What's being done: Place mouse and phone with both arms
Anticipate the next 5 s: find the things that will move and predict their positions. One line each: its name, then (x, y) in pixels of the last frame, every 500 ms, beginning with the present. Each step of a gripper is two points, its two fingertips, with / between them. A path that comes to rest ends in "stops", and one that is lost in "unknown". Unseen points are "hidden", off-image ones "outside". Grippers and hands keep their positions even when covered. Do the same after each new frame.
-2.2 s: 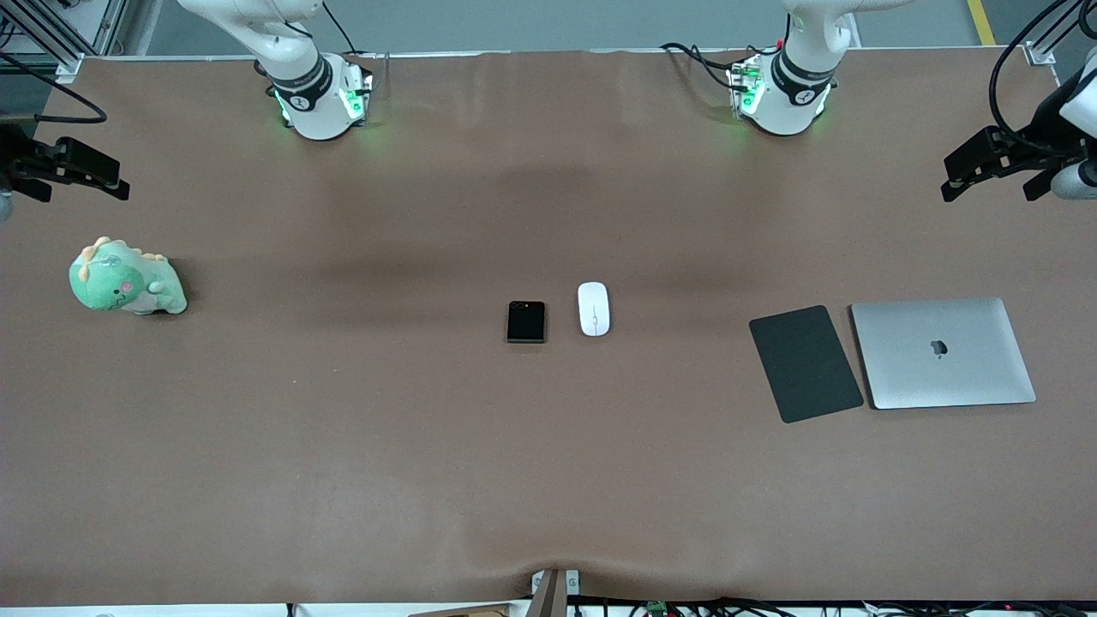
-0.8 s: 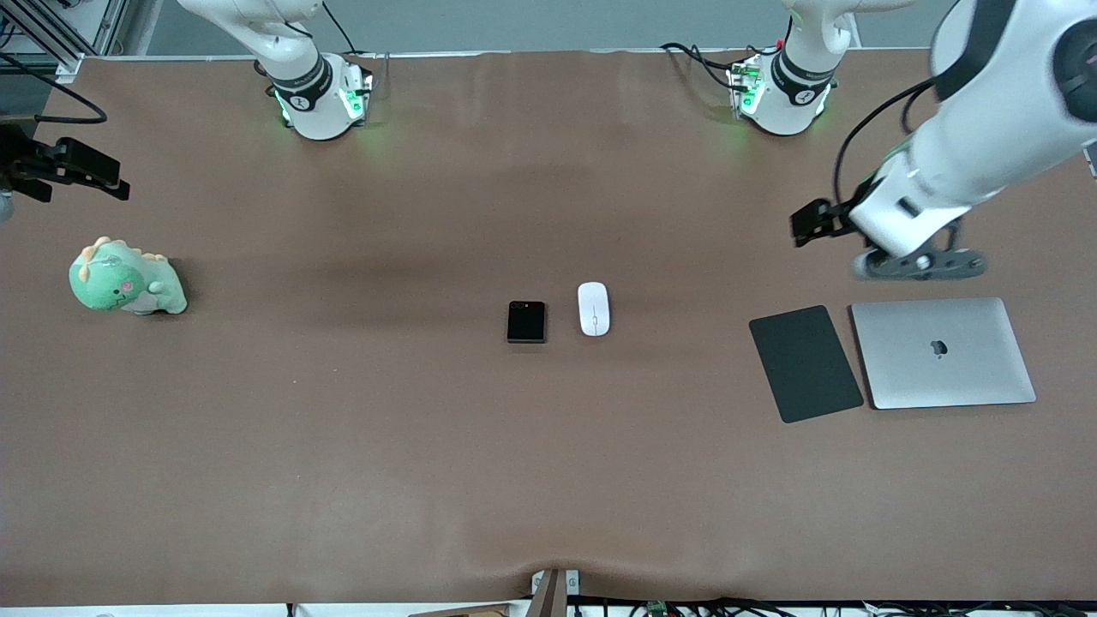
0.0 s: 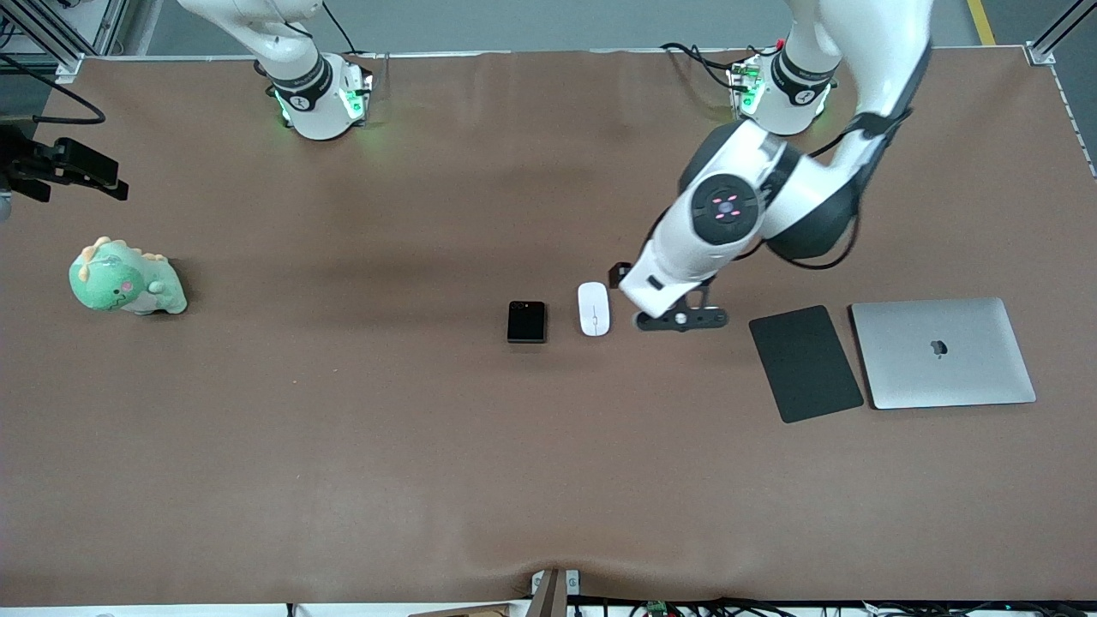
white computer mouse: (593, 308) hidden (593, 308) (593, 308) (593, 308) hidden hidden (795, 370) (819, 369) (826, 367) (813, 365)
robot's left gripper: (624, 287)/(677, 285) (578, 301)/(625, 298) (568, 310)/(608, 308) (574, 310)/(609, 309) (578, 310)/(606, 309) (590, 322)/(619, 320) (678, 373)/(710, 371) (763, 389)/(798, 386) (822, 387)/(856, 384) (816, 373)/(848, 370) (799, 366)/(830, 365)
robot's right gripper: (52, 195)/(124, 193) (48, 194)/(120, 193) (47, 197)/(118, 196) (58, 204)/(129, 201) (97, 236)/(163, 232) (118, 263)/(182, 257) (184, 301)/(244, 291) (265, 313)/(320, 296) (330, 315)/(383, 301) (407, 314)/(458, 308) (458, 310)/(506, 308)

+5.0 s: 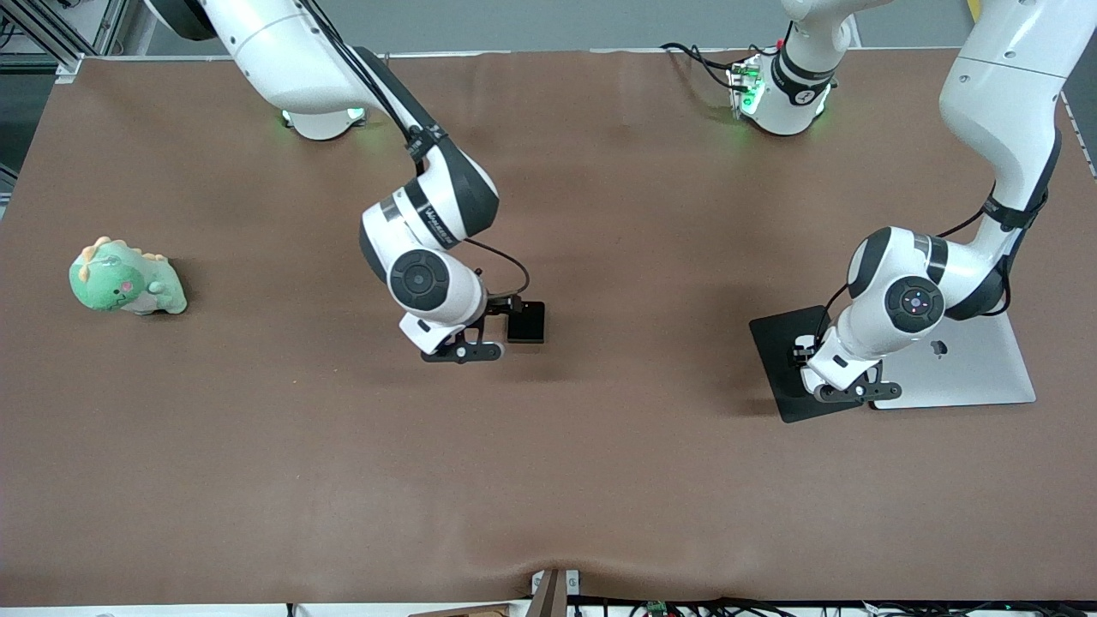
small black phone: (526, 320) (526, 320) (526, 320) (526, 320) (526, 321) (523, 324) (519, 327) (485, 329) (421, 328) (357, 328) (307, 322)
robot's left gripper: (799, 366)/(830, 365) (803, 370)/(834, 368) (797, 372)/(827, 371) (796, 380)/(842, 378) (856, 393)/(913, 387) (896, 357)/(965, 347) (926, 320)/(999, 312) (949, 265)/(1031, 257) (970, 241)/(1049, 238) (948, 222)/(1028, 219) (948, 208)/(1026, 205)
robot's right gripper: (459, 310)/(507, 308) (485, 322)/(530, 322) (503, 317)/(547, 320) (509, 315)/(552, 318) (508, 315)/(551, 316) (506, 317)/(547, 317) (507, 321)/(542, 322) (478, 326)/(514, 330) (401, 326)/(440, 331) (338, 325)/(375, 326) (284, 323)/(319, 321)

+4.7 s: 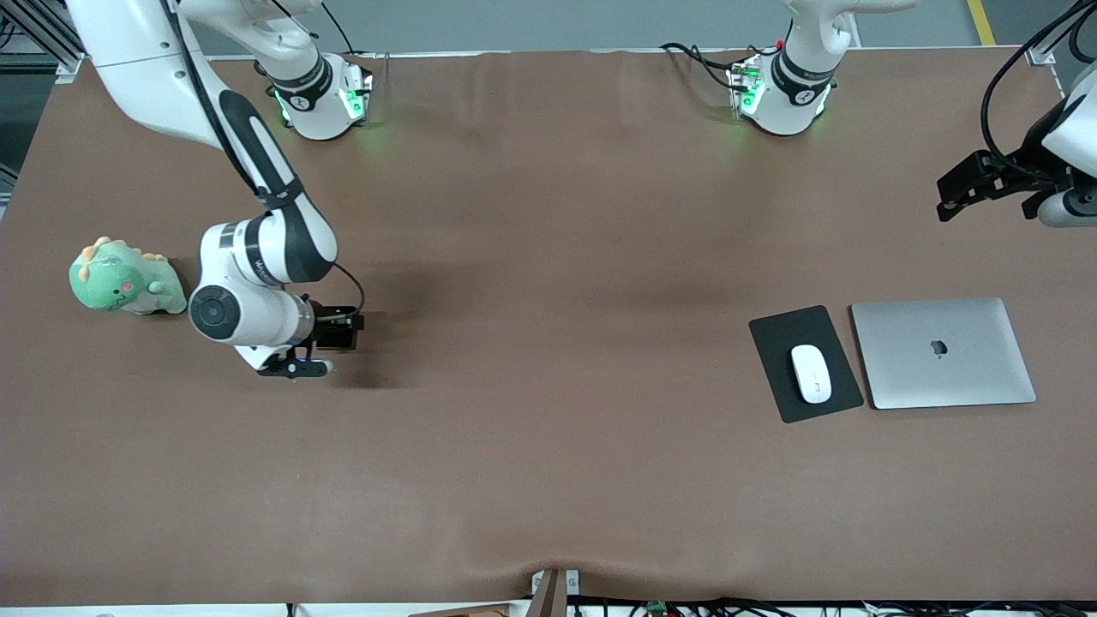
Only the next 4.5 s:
small black phone: (338, 327) (294, 320) (257, 314) stops
robot's right gripper: (322, 324)/(357, 324) (266, 321)/(301, 319) (240, 308)/(273, 310) (236, 307)/(276, 307) (207, 324)/(249, 319) (158, 343)/(207, 335) (80, 357)/(140, 348) (23, 340)/(94, 329) (2, 254)/(80, 240) (61, 207)/(135, 198)

